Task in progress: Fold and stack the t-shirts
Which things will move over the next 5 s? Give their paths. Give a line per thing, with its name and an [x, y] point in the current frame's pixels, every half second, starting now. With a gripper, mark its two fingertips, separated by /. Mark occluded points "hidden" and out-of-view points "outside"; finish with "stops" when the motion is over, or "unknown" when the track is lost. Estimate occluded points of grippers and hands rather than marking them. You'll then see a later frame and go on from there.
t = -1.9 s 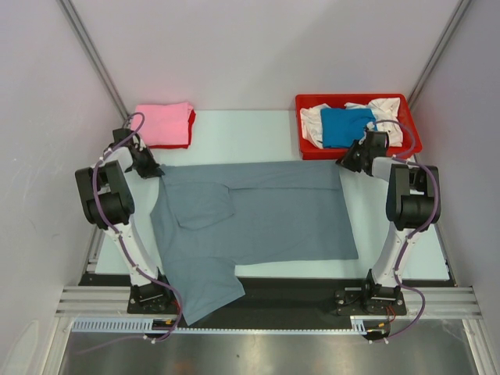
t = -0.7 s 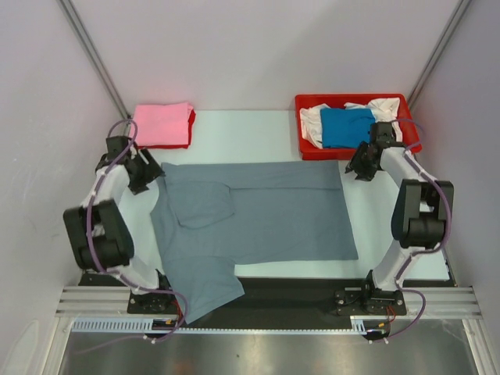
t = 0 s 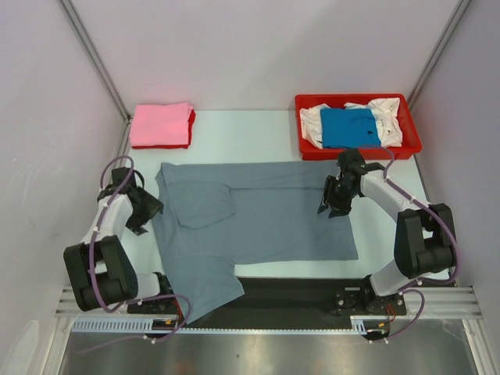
robot's left gripper: [146, 230]/[159, 214] [147, 229]/[160, 213] [145, 232]/[155, 216] [153, 252]/[162, 238] [158, 248]/[162, 241] [161, 209]/[161, 209] [168, 237]/[175, 228] [179, 261]/[188, 250] [181, 253]/[191, 242] [153, 202]/[172, 188] [150, 169]/[169, 162]
robot's right gripper: [319, 212]/[329, 216] [342, 205]/[352, 210] [343, 224]/[353, 230] [333, 220]/[343, 226] [332, 218]/[341, 223] [331, 218]/[341, 223] [331, 216]/[341, 222] [331, 216]/[341, 221] [330, 216]/[340, 221] [339, 206]/[350, 212] [338, 207]/[349, 213]

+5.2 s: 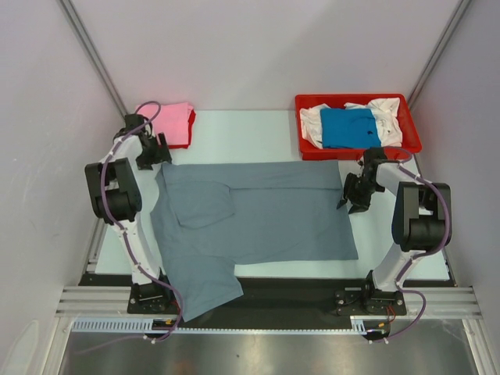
grey-blue t-shirt: [244, 223] [244, 223] [245, 219] [248, 213] stops
robot's left gripper: [154, 168]/[171, 162] [166, 167]/[170, 166] [174, 156]/[174, 156] [184, 140]/[193, 137] [143, 169]/[156, 162] [149, 242]/[155, 229] [156, 265]/[162, 251] [160, 260]/[163, 253] [166, 248]/[166, 248] stops
robot's right gripper: [338, 207]/[349, 212] [342, 208]/[345, 209] [344, 211]/[344, 211] [348, 223]/[349, 223] [345, 214]/[354, 219] [326, 215]/[335, 219] [320, 216]/[329, 220] [322, 216]/[331, 220] [335, 238]/[343, 244] [339, 256]/[349, 263] [336, 267]/[345, 273]

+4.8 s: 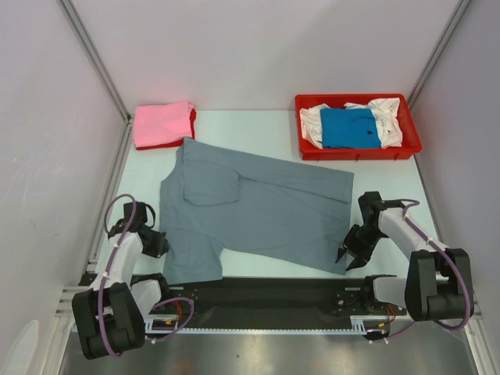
grey-blue t-shirt: [248, 213] [248, 213] [247, 212] [248, 208] [252, 197] [253, 191] [254, 188] stops
robot's left gripper: [166, 250]/[166, 250] [166, 250]/[166, 250] [165, 250]/[165, 250] [155, 228]/[155, 228] [157, 191]/[157, 191] [175, 174]/[175, 174] [180, 158]/[180, 158] [186, 150]/[186, 150] stops
robot's right gripper: [337, 262]/[346, 269] [336, 271]/[343, 277] [338, 272]/[339, 273] [335, 252]/[336, 253] [338, 241]/[339, 242] [346, 219]/[347, 220] [347, 211]/[347, 212] [346, 209]/[347, 209] [346, 209]/[346, 209] [346, 204]/[346, 204] [345, 204]/[346, 205]

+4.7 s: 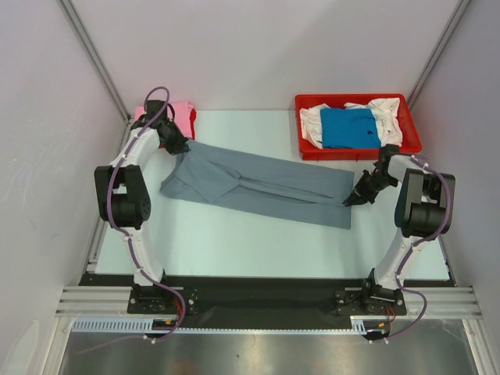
robot's left gripper: [189, 149]/[189, 149] [187, 151]/[187, 151] [171, 152]/[181, 146] [159, 185]/[170, 179] [159, 193]/[170, 187] [159, 193]/[168, 188] [164, 193]/[167, 191] [165, 194]/[165, 194] [161, 198]/[161, 198] [155, 197]/[160, 194] [181, 191]/[190, 185]
robot's right gripper: [346, 203]/[346, 204] [346, 202]/[347, 204] [351, 194]/[357, 199] [339, 219]/[346, 225] [342, 225]/[349, 233] [344, 223]/[351, 232] [346, 222]/[350, 227] [348, 230]/[348, 230] [346, 237]/[346, 237] [346, 222]/[351, 227] [307, 207]/[314, 209]

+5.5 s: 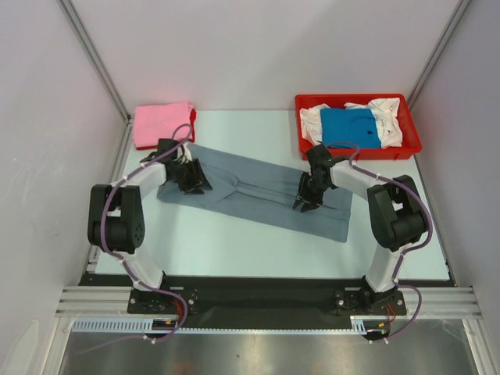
grey-blue t-shirt: [255, 192] [255, 192] [255, 192] [255, 192] [255, 192] [255, 192] [255, 192] [255, 192] [255, 192] [255, 193] [274, 202]
robot's left gripper: [204, 192]/[212, 189] [236, 196]/[238, 196] [237, 189]/[238, 190] [242, 181]/[244, 181] [243, 181]/[244, 181] [225, 171]/[242, 172] [167, 214]/[179, 202] [168, 213]/[174, 203] [168, 206]/[174, 197] [171, 193]/[171, 193] [209, 171]/[209, 171]
robot's right gripper: [295, 207]/[302, 210] [308, 205]/[314, 208] [314, 213]/[321, 216] [305, 214]/[312, 217] [323, 203]/[330, 207] [344, 192]/[359, 200] [347, 180]/[367, 193] [344, 179]/[359, 190] [344, 181]/[354, 187] [348, 187]/[348, 187] [351, 230]/[351, 230]

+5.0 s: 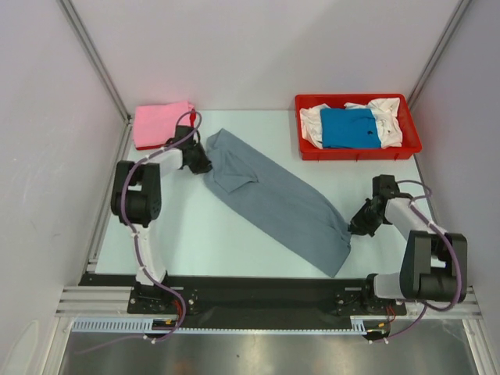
grey-blue t-shirt: [276, 202] [277, 196] [266, 195] [266, 195] [266, 195] [266, 195] [266, 195] [266, 195] [262, 197] [262, 198] [261, 186]
robot's left gripper: [212, 169]/[212, 169] [230, 136]/[230, 136] [222, 125]/[223, 124] [210, 124]/[221, 122] [222, 231]/[230, 229] [235, 273]/[244, 269] [243, 279]/[251, 273] [247, 269]/[247, 269] [235, 277]/[235, 277] [235, 277]/[235, 277] [237, 262]/[237, 262]
robot's right gripper: [350, 231]/[350, 231] [332, 245]/[332, 245] [307, 256]/[307, 256] [307, 255]/[322, 266] [315, 249]/[330, 257] [310, 251]/[324, 257] [310, 250]/[324, 255] [309, 253]/[323, 258] [303, 264]/[314, 268] [301, 270]/[305, 271] [303, 261]/[303, 261]

